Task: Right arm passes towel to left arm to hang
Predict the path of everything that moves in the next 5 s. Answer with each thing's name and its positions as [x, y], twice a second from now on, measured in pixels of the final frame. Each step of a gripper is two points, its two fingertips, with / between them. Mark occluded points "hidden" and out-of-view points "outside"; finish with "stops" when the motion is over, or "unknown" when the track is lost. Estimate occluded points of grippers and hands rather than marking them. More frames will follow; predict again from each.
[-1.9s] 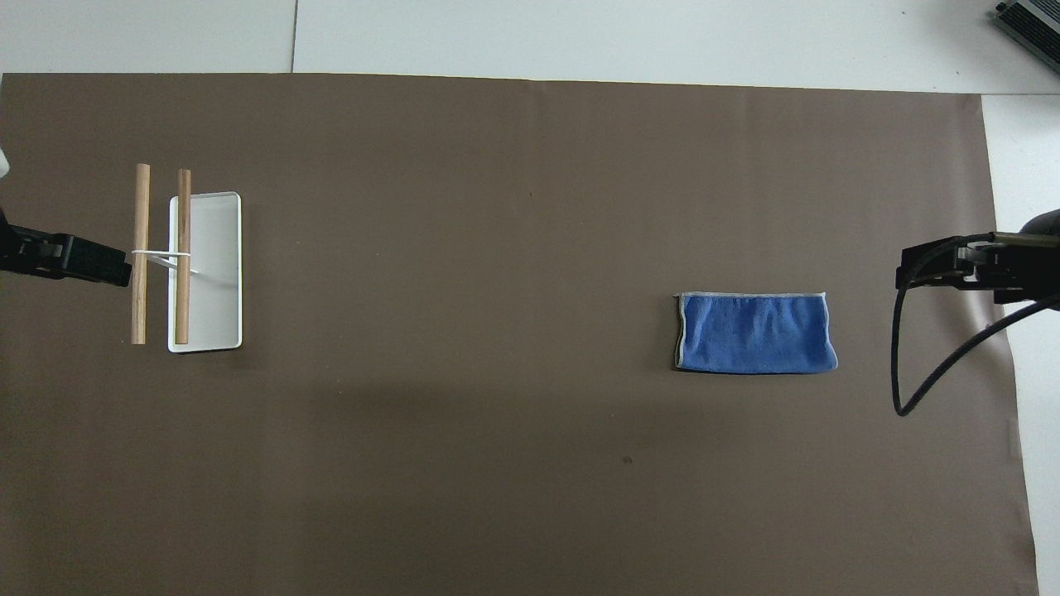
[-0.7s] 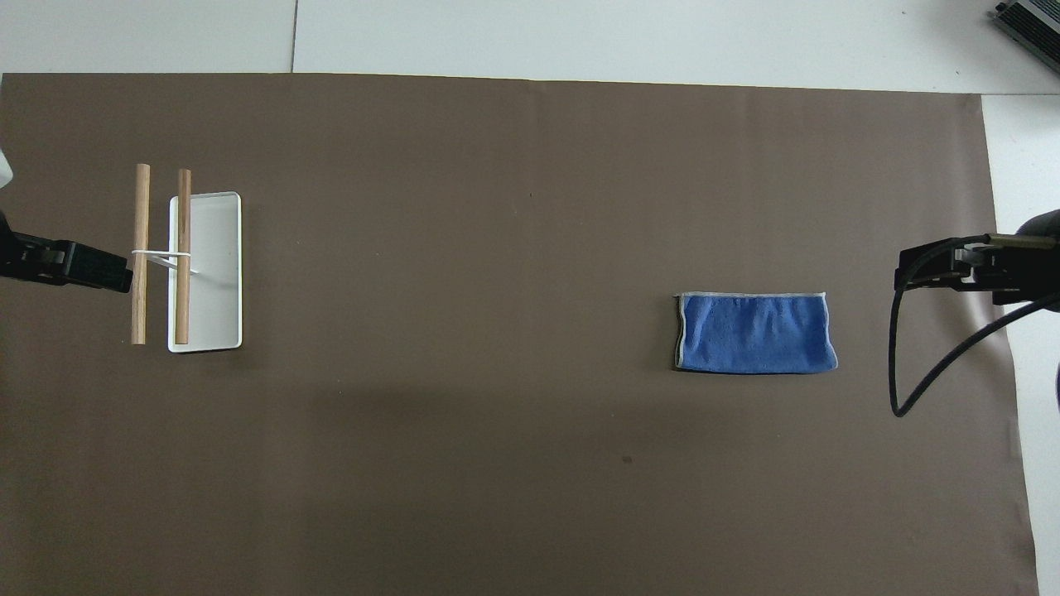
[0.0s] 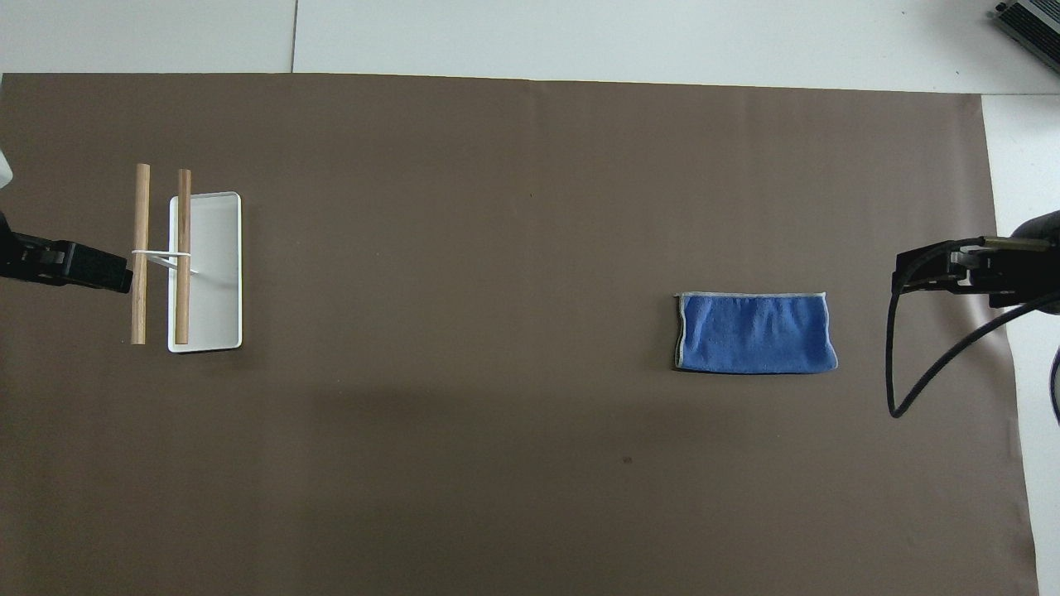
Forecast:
blue towel: [755, 333] [755, 333] [755, 333] [755, 333] [755, 331] [750, 326] [715, 306] [646, 278] [558, 279] [508, 288] [497, 285]
robot's left gripper: [121, 280]/[28, 270] [121, 280]/[28, 270] [121, 280]/[28, 270] [121, 280]/[28, 270] [121, 280]/[28, 270] [121, 280]/[27, 270] [123, 287]/[30, 276] [140, 268]/[48, 257] [241, 228]/[168, 255] [371, 236]/[328, 296] [451, 252]/[433, 328]
robot's right gripper: [985, 297]/[897, 284] [918, 295]/[840, 286] [805, 319]/[743, 316] [767, 328]/[712, 326] [761, 329]/[708, 331] [739, 327]/[729, 328] [704, 301]/[702, 301] [651, 265]/[648, 265] [569, 270]/[567, 270] [525, 277]/[523, 275] [517, 272]/[516, 270]

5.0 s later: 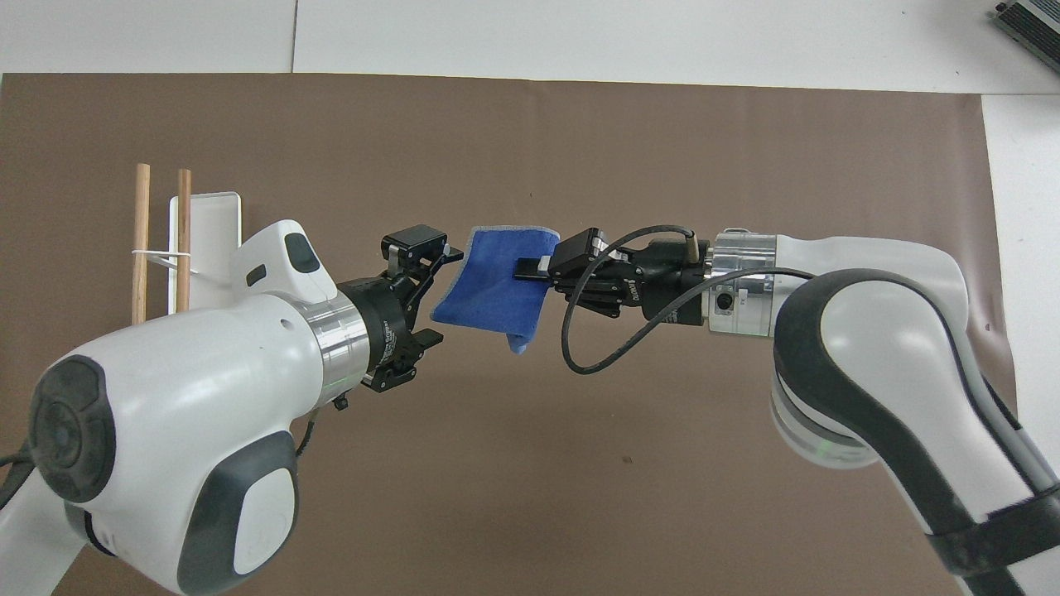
blue towel: [497, 285] [497, 284] [499, 280] [476, 292] [383, 259] [260, 232] [195, 232] [161, 234] [145, 235] [164, 237] [176, 238]
robot's left gripper: [453, 252]/[436, 328] [466, 244]/[463, 297] [460, 266]/[460, 268] [440, 254]/[440, 256] [350, 221]/[350, 223] [229, 195]/[229, 197] [133, 194]/[134, 195] [65, 206]/[67, 207] [27, 209]/[37, 218] outside/[33, 244] outside/[14, 232]
robot's right gripper: [517, 272]/[516, 270] [517, 273]/[516, 271] [517, 273]/[516, 271] [534, 278]/[520, 259] [638, 275]/[588, 262] [743, 252]/[678, 254] [822, 249]/[747, 248] [926, 261]/[840, 255] [1029, 288]/[936, 271] [1019, 297]/[926, 281] [1003, 299]/[914, 284]

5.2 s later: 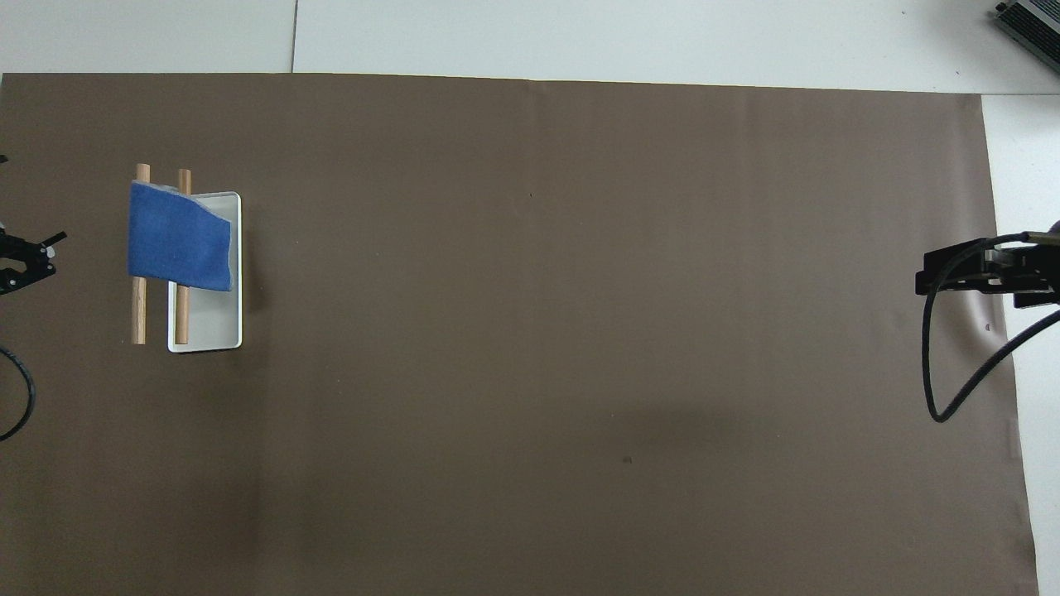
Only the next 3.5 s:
robot's left gripper: outside/[53, 229] [153, 154]/[155, 227] [153, 142]/[102, 193] [123, 183]/[36, 190] [90, 231]/outside [88, 265]/outside [85, 289]/outside [80, 298]/outside

